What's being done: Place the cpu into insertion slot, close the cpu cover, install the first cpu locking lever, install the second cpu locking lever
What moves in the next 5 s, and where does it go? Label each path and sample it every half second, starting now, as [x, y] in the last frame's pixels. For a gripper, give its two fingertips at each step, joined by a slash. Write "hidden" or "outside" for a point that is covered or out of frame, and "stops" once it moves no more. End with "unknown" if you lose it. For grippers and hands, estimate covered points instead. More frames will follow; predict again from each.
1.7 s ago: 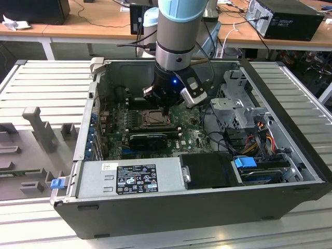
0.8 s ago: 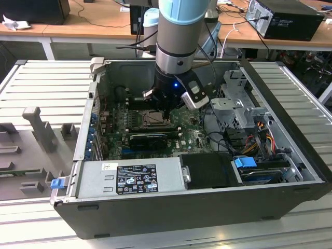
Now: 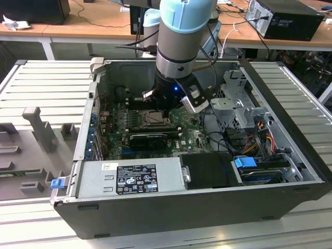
metal cpu locking lever: [168, 120] [168, 120] [167, 120] [167, 120] [167, 120] [166, 120] [166, 120] [165, 121] [163, 121] [162, 122] [160, 122]
gripper: [165, 117]/[165, 117] [165, 117]/[165, 117] [165, 117]/[165, 117] [165, 118]/[165, 118] [165, 118]/[164, 118] [165, 118]/[164, 118] [164, 119]/[164, 119] [164, 118]/[164, 118] [162, 120]/[162, 120] [156, 121]/[156, 121] [151, 123]/[151, 123]

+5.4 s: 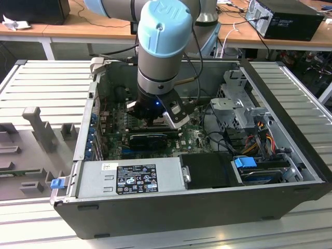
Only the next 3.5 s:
gripper: [150, 124]/[149, 124] [148, 125]/[148, 125] [145, 126]/[145, 126] stops

